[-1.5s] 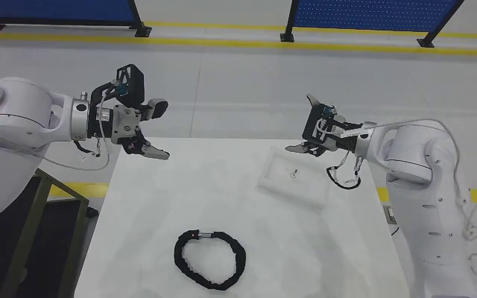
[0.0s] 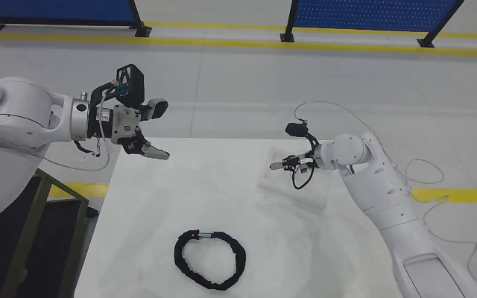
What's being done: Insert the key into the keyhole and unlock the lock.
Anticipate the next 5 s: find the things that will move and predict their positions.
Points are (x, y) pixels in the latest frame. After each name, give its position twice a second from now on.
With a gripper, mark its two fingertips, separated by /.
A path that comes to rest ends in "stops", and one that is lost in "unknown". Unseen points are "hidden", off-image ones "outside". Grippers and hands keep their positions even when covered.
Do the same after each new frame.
silver key with ring: (294, 174) (294, 174) (294, 174) hidden hidden hidden hidden hidden hidden (284, 163) (280, 180)
robot's right gripper: (269, 167)/(297, 165) (270, 162)/(299, 164) (270, 163)/(301, 166) (269, 171)/(305, 178) (275, 169)/(306, 177) (285, 172)/(298, 175) (290, 172)/(295, 174) (294, 174)/(295, 174) (295, 167)/(297, 167) (291, 166)/(292, 166) (277, 182)/(278, 182)

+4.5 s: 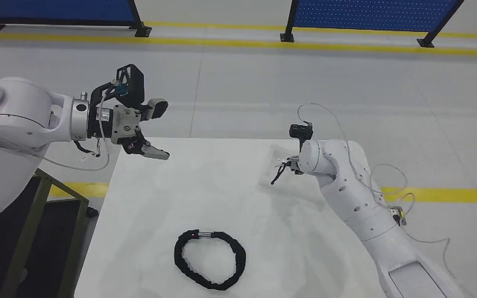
silver key with ring: (284, 163) (280, 180) (278, 187) (277, 194) (275, 200) stops
robot's left gripper: (165, 105)/(170, 158) (165, 105)/(170, 158) (165, 105)/(170, 158) (165, 105)/(170, 158) (165, 105)/(170, 158) (174, 135)/(178, 180) (190, 170)/(193, 212) (194, 176)/(196, 218) (194, 176)/(196, 218) (204, 204)/(199, 249) (206, 214)/(196, 260)
robot's right gripper: (291, 166)/(292, 166) (277, 182)/(278, 182) (272, 202)/(272, 202) stops

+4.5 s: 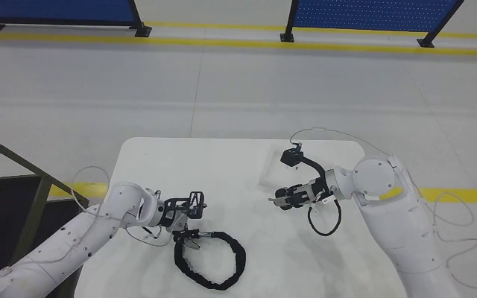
silver key with ring: (275, 200) (275, 200) (275, 200) (275, 200) (275, 200) (268, 219) (266, 226) (265, 229) (257, 231) (250, 227) (251, 225)
black chain lock: (210, 259) (210, 259) (210, 259) (210, 259) (215, 254) (211, 232) (210, 227) (214, 229) (228, 230) (241, 226) (241, 224)
robot's left gripper: (204, 204)/(199, 249) (206, 214)/(196, 260) (208, 218)/(200, 252) (210, 232)/(210, 233) (215, 225)/(215, 226) (211, 216)/(211, 216) (212, 212)/(212, 213) (212, 212)/(212, 213) (234, 213)/(234, 214) (251, 212)/(250, 213) (249, 210)/(249, 211)
robot's right gripper: (274, 203)/(274, 203) (274, 203)/(274, 203) (274, 203)/(274, 203) (274, 203)/(274, 203) (274, 203)/(274, 203) (266, 224)/(267, 223) (266, 230)/(267, 229) (266, 230)/(266, 229) (258, 237)/(259, 236) (249, 233)/(250, 232) (252, 230)/(253, 229)

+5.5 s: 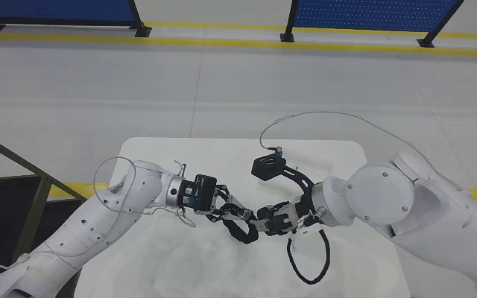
silver key with ring: (253, 222) (252, 221) (252, 219) (251, 218) (247, 213) (247, 208) (245, 206) (244, 205) (243, 204) (241, 203) (242, 225)
black chain lock: (240, 223) (241, 224) (242, 224) (242, 226) (242, 224) (242, 220) (244, 219) (242, 218) (241, 217) (239, 215) (237, 213)
robot's left gripper: (248, 207)/(247, 208) (251, 208)/(250, 209) (252, 210)/(252, 211) (251, 211)/(251, 211) (248, 207)/(248, 208) (246, 201)/(246, 202) (247, 201)/(247, 202) (245, 199)/(245, 200) stops
robot's right gripper: (255, 226)/(257, 225) (255, 225)/(257, 224) (255, 222)/(257, 221) (255, 221)/(256, 221) (249, 215)/(250, 215) (248, 208)/(249, 208) (247, 204)/(248, 204) (245, 204)/(246, 204) (242, 204)/(243, 203) (241, 201)/(242, 201) (237, 202)/(244, 199)

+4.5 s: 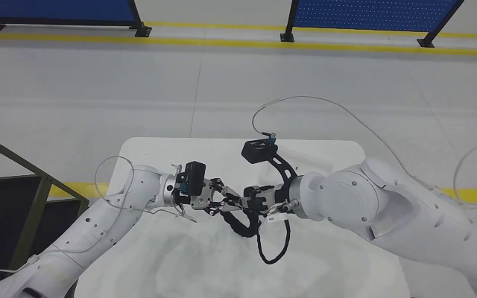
silver key with ring: (241, 203) (242, 225) (242, 248) (259, 258) (259, 258) (259, 258) (259, 258) (259, 258) (260, 249) (263, 226) (266, 204)
black chain lock: (239, 215) (237, 213) (235, 211) (226, 205) (210, 204) (200, 210) stops
robot's left gripper: (244, 197)/(244, 198) (244, 197)/(244, 198) (240, 192)/(240, 193) (228, 183)/(228, 184) (212, 185)/(212, 185) (199, 191)/(199, 192) (195, 190)/(195, 191) stops
robot's right gripper: (241, 201)/(242, 201) (237, 202)/(244, 199) (229, 193)/(253, 186) (234, 194)/(273, 178) (252, 237)/(277, 201) (257, 250)/(277, 208) (257, 250)/(277, 209) (259, 272)/(269, 229) (257, 260)/(261, 243) (253, 254)/(253, 254) (252, 219)/(252, 219)

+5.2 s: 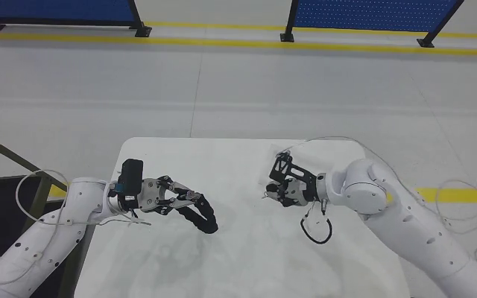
silver key with ring: (267, 195) (280, 178) (285, 171) (290, 168) (299, 161) (302, 160) (301, 162) (299, 164) (297, 165) (294, 166) (291, 167)
robot's right gripper: (266, 195)/(266, 194) (283, 168)/(283, 168) (284, 168)/(284, 168) (292, 162)/(293, 162) (302, 156)/(302, 156) (302, 156)/(302, 156) (301, 157)/(301, 157) (298, 162)/(298, 162) (289, 167)/(318, 158) (281, 167)/(305, 164) (283, 168)/(298, 167)

